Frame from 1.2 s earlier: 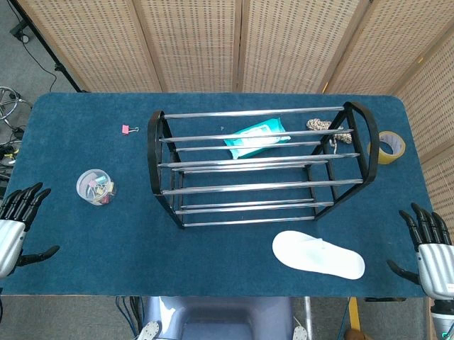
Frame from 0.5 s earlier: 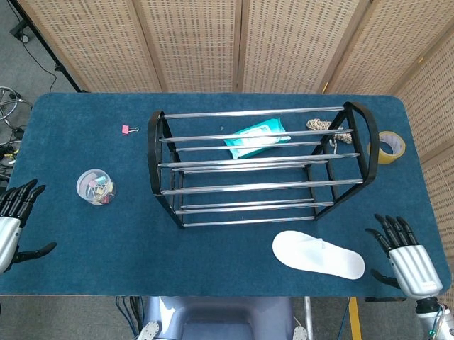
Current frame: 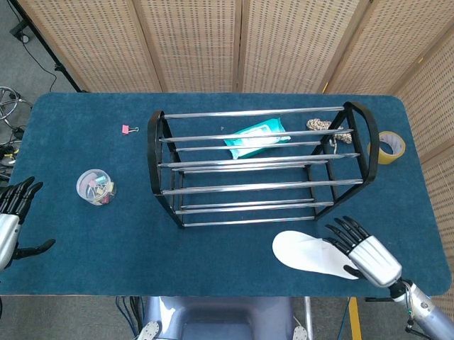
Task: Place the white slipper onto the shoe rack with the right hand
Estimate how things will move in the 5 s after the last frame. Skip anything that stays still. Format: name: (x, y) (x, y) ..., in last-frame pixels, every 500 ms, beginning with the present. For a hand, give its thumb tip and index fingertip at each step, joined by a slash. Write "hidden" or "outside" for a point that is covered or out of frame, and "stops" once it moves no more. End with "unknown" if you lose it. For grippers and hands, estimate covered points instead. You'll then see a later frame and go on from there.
white slipper: (319, 255) (319, 255) (318, 255) (313, 261) (309, 267) (296, 260) (282, 249) (272, 232) (265, 222) (262, 217) (260, 213)
left robot hand: (55, 240)/(43, 183) (57, 237)/(47, 181) (62, 236)/(53, 181) (63, 235)/(54, 181) (63, 236)/(54, 181) (63, 237)/(53, 182) (60, 237)/(50, 181) stops
right robot hand: (344, 266)/(323, 239) (325, 256)/(306, 237) (323, 256)/(303, 240) (314, 261)/(292, 246) (306, 257)/(291, 246) (294, 247)/(281, 236) (282, 237)/(271, 224) (273, 220)/(265, 206) (269, 210)/(261, 195) (266, 204)/(258, 190) (262, 199)/(256, 185)

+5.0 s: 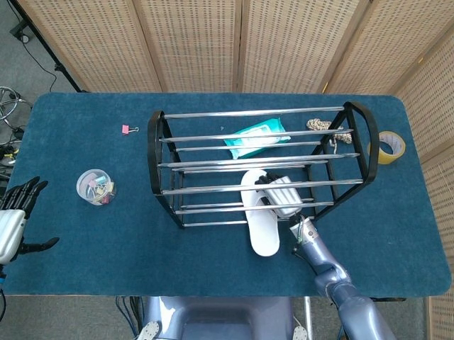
white slipper: (260, 212) (257, 209) (257, 206) (258, 200) (260, 194) stops
left robot hand: (59, 239)/(48, 182) (58, 238)/(46, 181) (56, 237)/(44, 180) (55, 236)/(42, 180) (54, 236)/(40, 179) (54, 237)/(42, 180) (56, 239)/(45, 182) (58, 240)/(48, 183) (61, 241)/(51, 184) (62, 243)/(54, 186) (62, 246)/(54, 189)
right robot hand: (262, 199)/(256, 184) (260, 196)/(255, 182) (260, 193)/(255, 179) (264, 190)/(258, 175) (267, 189)/(262, 170) (264, 192)/(259, 170) (262, 197)/(255, 173) (260, 203)/(251, 176) (262, 222)/(249, 197) (295, 256)/(275, 236) (352, 254)/(338, 232)

